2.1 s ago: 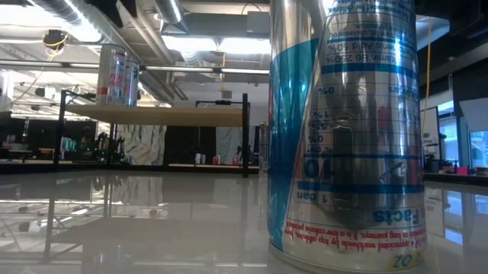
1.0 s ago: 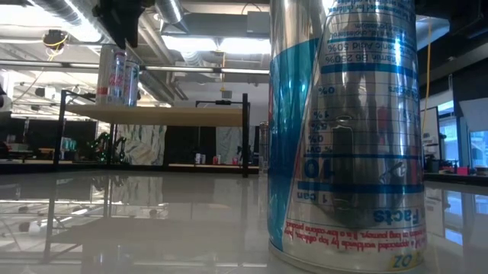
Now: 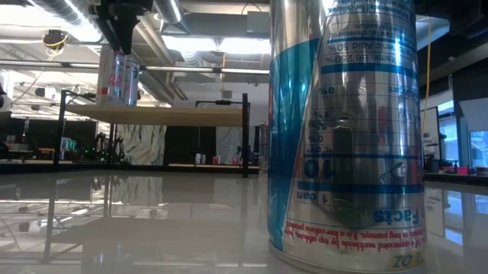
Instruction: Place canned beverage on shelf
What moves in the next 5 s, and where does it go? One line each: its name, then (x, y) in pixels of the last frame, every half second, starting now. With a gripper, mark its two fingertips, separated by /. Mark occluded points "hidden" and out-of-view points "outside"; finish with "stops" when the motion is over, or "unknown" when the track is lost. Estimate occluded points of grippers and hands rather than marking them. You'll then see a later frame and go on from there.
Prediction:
robot's left gripper: (119, 52)/(128, 55) (116, 59)/(124, 65) (111, 57)/(118, 65) (120, 59)/(128, 64) (108, 60)/(116, 66) (129, 50)/(135, 47) (159, 15)/outside (188, 18)/outside (190, 50)/outside (220, 87)/(197, 6) (246, 122)/(234, 56)
robot's right gripper: outside outside outside outside outside outside outside outside/(304, 4) outside outside/(383, 27) (438, 18)/(340, 96)

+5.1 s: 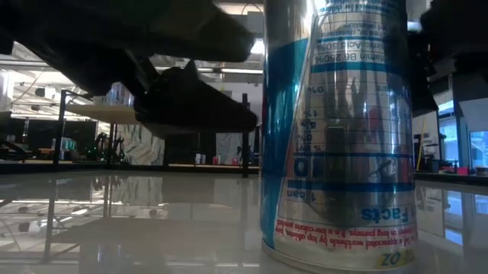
blue and silver Red Bull can: (337, 126) (352, 126) (347, 92) (351, 42) hidden hidden hidden hidden hidden hidden (225, 26)
robot's left gripper: (256, 122)/(248, 52) (265, 122)/(266, 55) (256, 121)/(245, 50) (257, 85)/outside outside outside (270, 9)/outside (266, 27)/outside outside outside (247, 26)/(250, 1)
robot's right gripper: (460, 11)/(337, 95) (318, 22)/(262, 95) (294, 54)/(263, 83) outside outside outside outside outside outside outside outside

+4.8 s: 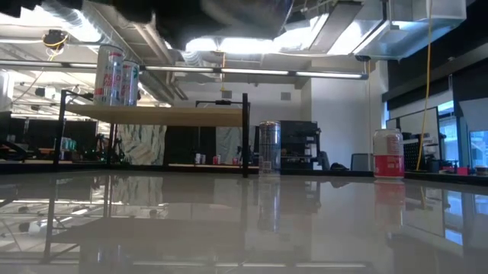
blue and silver Red Bull can: (240, 4) (201, 60) (179, 61) (178, 61) (179, 63) (233, 65) (280, 65) (285, 38) (298, 5) hidden hidden
robot's left gripper: outside (196, 89)/(188, 78) (154, 101)/(142, 87) (155, 100)/(142, 84) (156, 99)/(144, 84) (147, 91)/(121, 69) (113, 73)/(83, 51) (143, 85)/(128, 63) (205, 39)/(201, 1) outside outside
robot's right gripper: outside outside outside/(264, 24) (213, 1)/(225, 44) (215, 36)/(222, 58) (245, 41)/(245, 57) (322, 65)/(315, 76) (312, 27)/(305, 51) outside outside outside

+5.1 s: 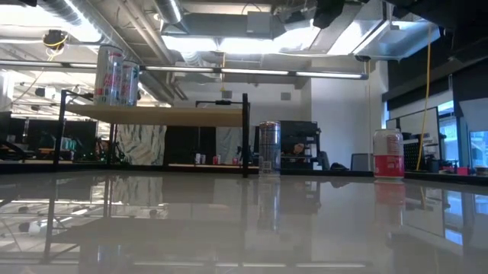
blue and silver Red Bull can: hidden hidden (177, 78) (173, 92) (165, 116) (165, 116) (166, 116) (166, 115) (159, 116) (167, 117) (166, 116)
robot's left gripper: outside outside (194, 42)/(186, 12) (192, 89)/(182, 63) (196, 82)/(182, 46) (165, 30)/outside (147, 110)/(142, 100) (152, 115)/(140, 101) (128, 107)/(96, 78) (156, 111)/(156, 101) (173, 106)/(174, 95)
robot's right gripper: outside outside (293, 26)/(290, 50) (288, 66)/(286, 83) (289, 65)/(286, 82) (286, 20)/(273, 55) (145, 49)/(156, 82) (172, 119)/(181, 124) (206, 139)/(212, 136) (152, 58)/(163, 87) (157, 80)/(172, 98)

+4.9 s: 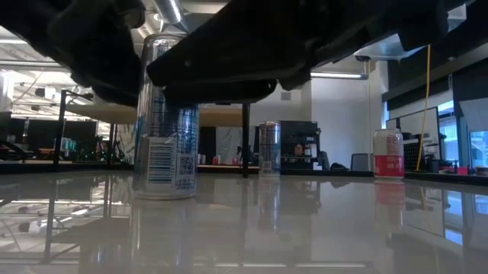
blue and silver Red Bull can: (167, 117) (160, 121) (143, 162) (143, 165) (146, 165) (151, 166) (158, 166) (169, 165) (163, 165) (151, 165) (143, 166)
robot's left gripper: (169, 110)/(172, 101) (159, 103)/(150, 83) (147, 105)/(131, 81) (142, 114)/(143, 78) (155, 159)/(169, 129) (160, 176)/(179, 148) (167, 176)/(189, 151) (174, 172)/(186, 156) (173, 160)/(174, 143) (179, 137)/(172, 116) (171, 120)/(158, 90)
robot's right gripper: (156, 75)/(170, 96) (187, 101)/(194, 112) (188, 94)/(201, 103) (214, 115)/(226, 119) (207, 170)/(222, 163) (196, 161)/(213, 155) (187, 144)/(208, 142) (171, 94)/(197, 107) (266, 130)/(266, 123) (268, 145)/(262, 145) (240, 101)/(235, 118)

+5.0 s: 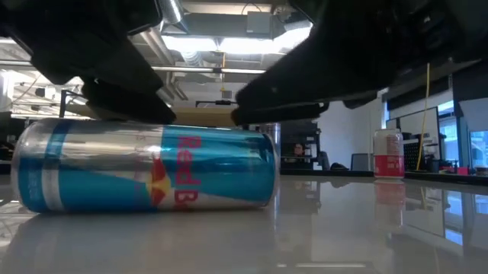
blue and silver Red Bull can: (143, 166) (126, 167) (164, 148) (281, 83) (378, 76) (427, 110) (432, 129) (420, 127) (415, 127) stops
robot's left gripper: (171, 120)/(158, 90) (161, 118)/(144, 88) (165, 118)/(149, 88) (158, 108)/(136, 81) (148, 103)/(122, 74) (149, 102)/(124, 73) (148, 103)/(123, 74) (148, 103)/(124, 74) (159, 98)/(141, 71) (210, 57)/(203, 23) (357, 122)/(379, 99)
robot's right gripper: (240, 101)/(235, 118) (215, 206)/(211, 188) (230, 177)/(223, 168) (339, 56)/(321, 67) (425, 44)/(413, 61) (481, 79)/(466, 89) (463, 100)/(446, 110) (435, 65)/(414, 94) (460, 26)/(422, 50) outside/(475, 60) (453, 133)/(444, 117)

